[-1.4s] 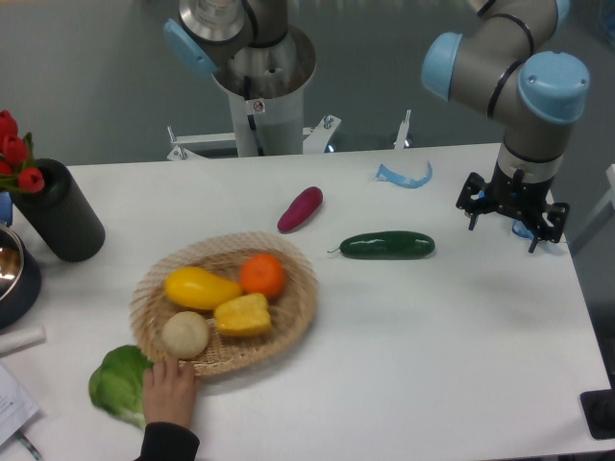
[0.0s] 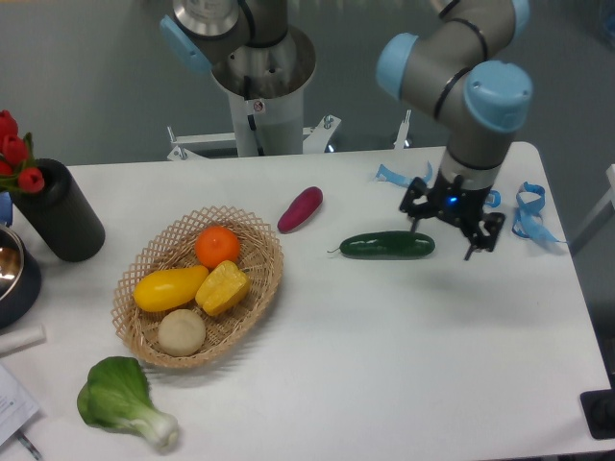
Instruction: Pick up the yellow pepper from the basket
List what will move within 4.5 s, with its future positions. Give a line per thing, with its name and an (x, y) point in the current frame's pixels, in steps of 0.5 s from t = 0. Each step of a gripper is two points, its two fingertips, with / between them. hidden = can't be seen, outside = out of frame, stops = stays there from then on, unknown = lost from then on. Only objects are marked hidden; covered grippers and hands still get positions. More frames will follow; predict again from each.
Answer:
yellow bell pepper: (222, 288) (222, 288) (222, 288) (222, 288) (222, 288) (222, 289) (219, 289) (224, 286) (287, 285) (378, 274)
orange: (217, 247) (217, 247) (217, 247) (217, 247) hidden hidden hidden hidden (234, 247) (234, 247)
gripper: (466, 257)/(415, 233) (410, 265)/(363, 237) (328, 278)/(284, 248) (260, 290)/(218, 257) (239, 298)/(199, 266) (241, 303)/(201, 271) (234, 303)/(194, 274) (225, 294)/(209, 283) (286, 288)/(267, 279) (394, 281)/(369, 274)

